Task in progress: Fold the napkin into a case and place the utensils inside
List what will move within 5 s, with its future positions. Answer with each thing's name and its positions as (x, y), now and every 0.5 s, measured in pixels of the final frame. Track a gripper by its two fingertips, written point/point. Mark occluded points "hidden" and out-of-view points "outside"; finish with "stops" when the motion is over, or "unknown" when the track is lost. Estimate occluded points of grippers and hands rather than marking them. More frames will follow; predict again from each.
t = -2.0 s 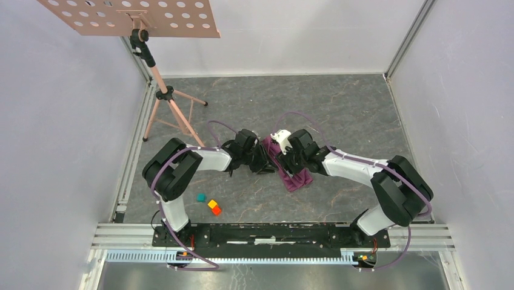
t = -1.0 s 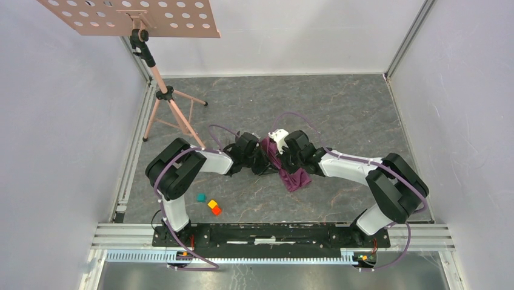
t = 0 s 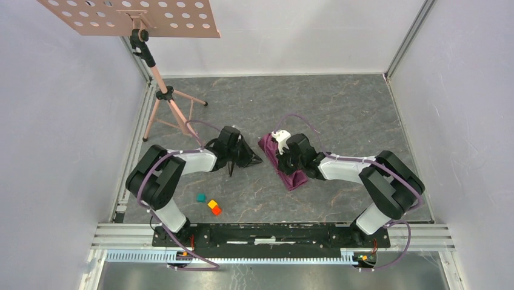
purple napkin: (284, 163) (284, 163) (284, 163) (283, 163) (283, 163) (283, 163) (281, 164) (281, 164) (281, 165) (274, 171) (260, 185)
robot's left gripper: (262, 160)/(262, 160) (271, 152)/(271, 152) (270, 152)/(270, 152) (269, 153)/(270, 153) (263, 138)/(263, 138) (266, 144)/(266, 144) (261, 141)/(265, 139) (241, 157)/(251, 152) (234, 167)/(245, 162) stops
robot's right gripper: (278, 167)/(278, 167) (277, 168)/(278, 168) (278, 173)/(283, 170) (283, 178)/(290, 172) (276, 167)/(281, 164) (277, 174)/(282, 171) (272, 177)/(280, 169) (268, 171)/(277, 163) (270, 174)/(278, 167) (271, 171)/(271, 171) (257, 183)/(257, 183)

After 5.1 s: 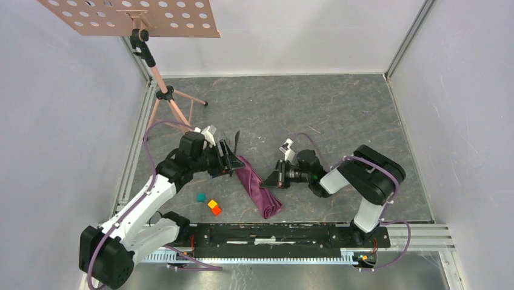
purple napkin: (258, 187) (268, 186) (271, 185) (269, 184) (269, 183) (272, 183) (276, 182) (289, 171) (327, 157) (342, 150) (346, 149)
robot's left gripper: (233, 170)/(244, 165) (248, 168)/(259, 163) (253, 164)/(263, 160) (256, 155)/(267, 151) (258, 158)/(270, 155) (225, 139)/(241, 135) (192, 160)/(209, 156) (193, 161)/(210, 157) (196, 160)/(215, 157) (202, 160)/(220, 157) (202, 159)/(220, 157)
robot's right gripper: (260, 185)/(260, 185) (278, 178)/(282, 177) (275, 195)/(278, 192) (282, 200)/(285, 198) (280, 203)/(285, 198) (268, 191)/(280, 176) (254, 186)/(265, 175) (273, 171)/(283, 165) (322, 142)/(333, 141) (327, 135)/(343, 133) (315, 143)/(327, 141)

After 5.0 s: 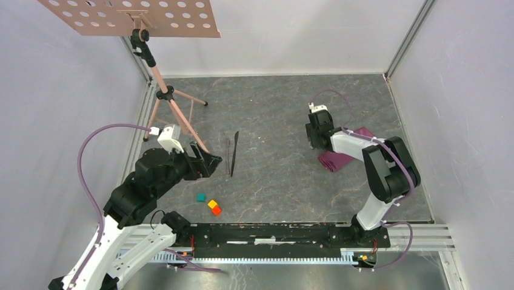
purple napkin: (346, 149) (355, 151) (364, 154) (369, 155) stops
black knife: (234, 154) (234, 154) (234, 154) (234, 154) (234, 154) (235, 154) (252, 158) (275, 165) stops
silver fork: (227, 157) (227, 157) (227, 157) (227, 157) (228, 157) (231, 156) (238, 159) (239, 164) stops
robot's left gripper: (202, 159)/(220, 157) (202, 161)/(220, 159) (200, 161)/(218, 160) (194, 167)/(212, 162) (190, 170)/(209, 165) (188, 169)/(206, 164) (186, 169)/(204, 164) (191, 168)/(210, 162) (206, 169)/(224, 164) (204, 164)/(221, 161) (195, 162)/(212, 162)
robot's right gripper: (316, 144)/(328, 141) (343, 157)/(356, 157) (329, 136)/(344, 135) (239, 157)/(252, 154) (227, 154)/(236, 152) (232, 157)/(238, 155) (254, 163)/(255, 162) (282, 170)/(284, 165) (270, 171)/(289, 166) (263, 158)/(279, 172) (267, 144)/(274, 160)

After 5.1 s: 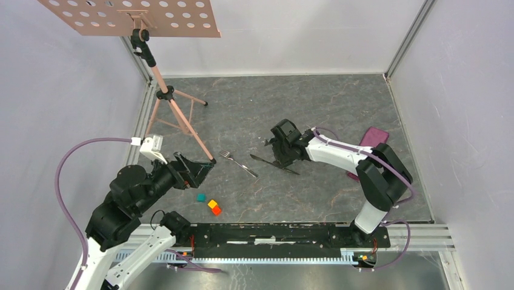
black knife: (275, 165) (276, 163) (279, 161) (286, 162) (291, 166) (290, 172) (294, 178) (290, 176) (292, 177) (301, 179) (309, 181)
robot's left gripper: (195, 162)/(212, 163) (192, 165)/(210, 167) (186, 163)/(205, 164) (185, 162)/(204, 164) (189, 161)/(208, 163) (192, 161)/(211, 163) (194, 161)/(212, 163) (194, 161)/(212, 163) (194, 161)/(213, 163) (200, 161)/(219, 163) (205, 161)/(223, 163)
robot's right gripper: (267, 146)/(274, 161) (269, 153)/(273, 164) (273, 152)/(275, 158) (272, 153)/(278, 162) (283, 161)/(297, 175) (297, 163)/(312, 175) (287, 178)/(296, 181) (290, 178)/(290, 178) (295, 178)/(295, 178) (315, 181)/(315, 181) (311, 180)/(316, 179)

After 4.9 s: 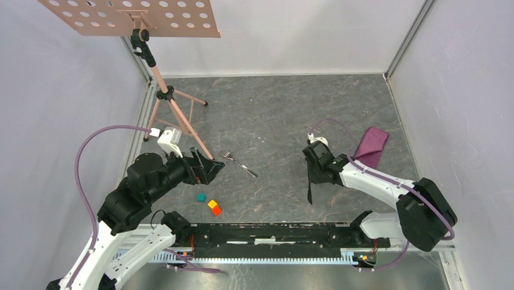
black knife: (309, 181) (309, 181) (308, 179) (327, 176) (354, 178) (362, 181) (367, 179) (367, 167) (367, 156) (365, 150) (364, 150)
robot's right gripper: (314, 179)/(314, 178) (306, 178)/(314, 177) (308, 175)/(308, 175) (327, 169)/(327, 169) (355, 175)/(355, 175) (362, 181)/(362, 181) (366, 179)/(366, 179) (366, 166)/(366, 166) (367, 156)/(367, 156) (367, 151)/(367, 151) (360, 154)/(365, 156)

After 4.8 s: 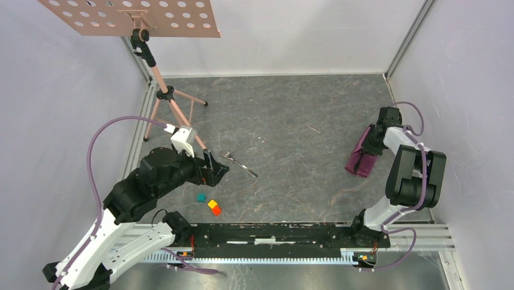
silver fork: (239, 164) (239, 164) (239, 164) (239, 164) (239, 164) (239, 164) (239, 164) (239, 164) (251, 150) stops
robot's left gripper: (208, 162)/(228, 167) (208, 162)/(228, 167) (208, 162)/(228, 167) (208, 162)/(228, 167) (210, 163)/(231, 168) (211, 164)/(231, 169) (195, 167)/(215, 170) (189, 170)/(209, 172) (190, 169)/(210, 171) (191, 169)/(211, 171) (185, 170)/(205, 172)
robot's right gripper: (362, 151)/(365, 153) (360, 160)/(362, 161) (360, 157)/(360, 157) (358, 151)/(358, 151) (357, 144)/(359, 146) (326, 139)/(335, 139) (235, 166)/(245, 158) (225, 180)/(236, 176) (259, 153)/(273, 153) (232, 158)/(242, 167) (242, 142)/(244, 149)

